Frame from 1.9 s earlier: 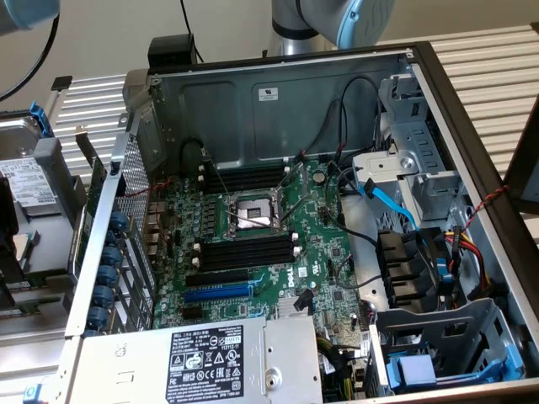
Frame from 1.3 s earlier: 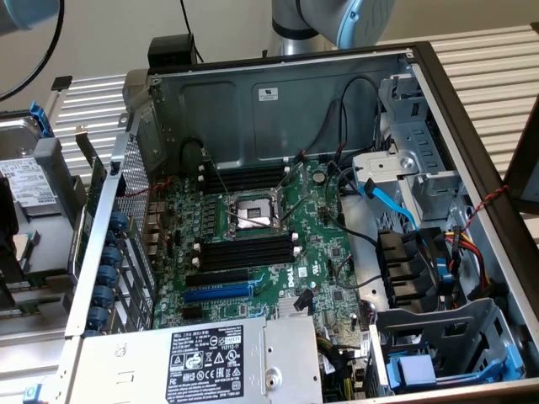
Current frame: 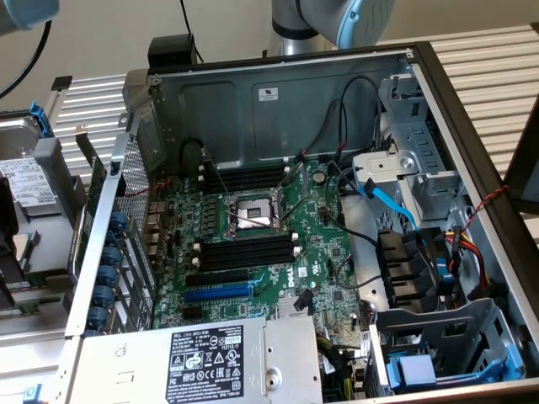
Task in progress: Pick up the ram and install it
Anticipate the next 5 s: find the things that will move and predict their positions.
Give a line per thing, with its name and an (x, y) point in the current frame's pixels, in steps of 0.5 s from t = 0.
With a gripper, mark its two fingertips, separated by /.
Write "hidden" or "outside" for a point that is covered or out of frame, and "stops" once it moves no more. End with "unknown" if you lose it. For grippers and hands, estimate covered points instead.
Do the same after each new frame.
robot gripper: (7, 306)/(17, 280) (7, 306)/(17, 280) (7, 306)/(17, 280) (8, 305)/(19, 279) (7, 308)/(17, 281) (7, 310)/(15, 283) (8, 312)/(16, 284) (10, 312)/(18, 284) (13, 313)/(20, 286) (15, 314)/(22, 288) (18, 314)/(24, 290)

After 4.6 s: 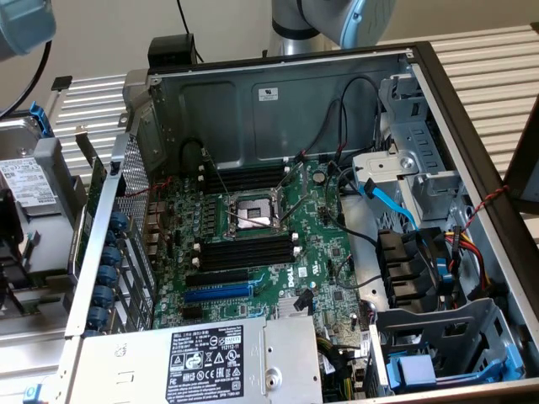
green RAM stick: (13, 308) (13, 308) (13, 308) (13, 308) (13, 308) (13, 308) (13, 308) (12, 304) (10, 299) (9, 295) (7, 287)
robot gripper: (16, 314)/(23, 289) (18, 313)/(24, 291) (20, 313)/(26, 293) (22, 313)/(26, 294) (24, 311)/(27, 296) (26, 309)/(28, 299) (28, 307)/(29, 303) (25, 302)/(25, 298) (21, 298)/(22, 294) (18, 293)/(19, 289) (13, 285)/(14, 281)

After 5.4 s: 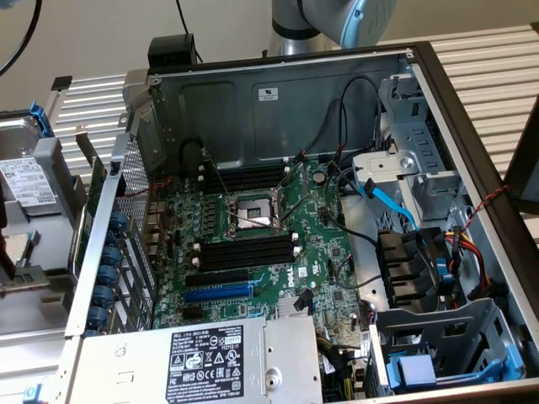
green RAM stick: (5, 279) (4, 270) (3, 261) (3, 249) (2, 238) (2, 227) (2, 213) (3, 198) (3, 184) (5, 170) (10, 158)
robot gripper: (8, 278)/(9, 274) (3, 269)/(4, 265) (0, 263)/(1, 259) outside outside outside outside outside outside (5, 167)/(7, 163) (16, 156)/(18, 152)

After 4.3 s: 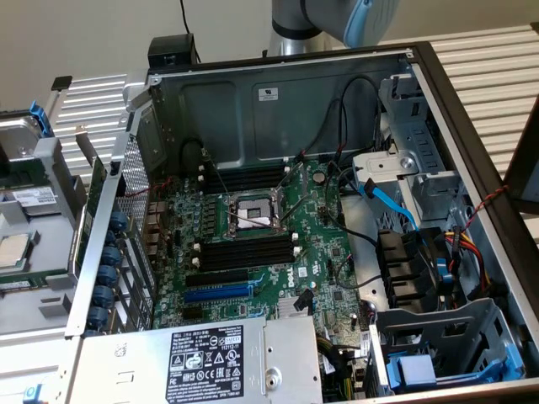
green RAM stick: (3, 175) (8, 163) (12, 151) (22, 140) (40, 132) (59, 125) (78, 121) (100, 117) (122, 114) (144, 112) (166, 109)
robot gripper: (1, 171)/(3, 167) (12, 161)/(14, 156) (23, 150)/(25, 146) (37, 140)/(38, 136) (55, 132)/(57, 127) (74, 124)/(76, 120) (94, 120)/(96, 116) (116, 116)/(117, 112) (138, 113)/(140, 109) (161, 110)/(162, 106) (184, 108)/(184, 104)

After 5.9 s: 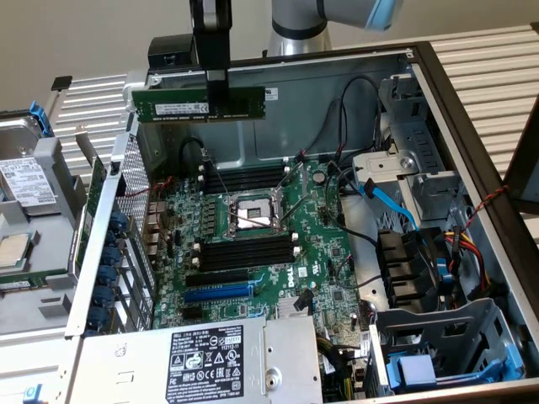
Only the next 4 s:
green RAM stick: (200, 105) (209, 104) (217, 105) (221, 107) (224, 108) (229, 109) (235, 109) (240, 109) (239, 113)
robot gripper: (218, 104)/(219, 99) (227, 102)/(228, 98) (236, 102)/(237, 98) (240, 104)/(241, 100) (243, 106)/(244, 102) (247, 107)/(248, 103) (253, 107)/(254, 103) (258, 108)/(258, 103) (257, 111)/(257, 107)

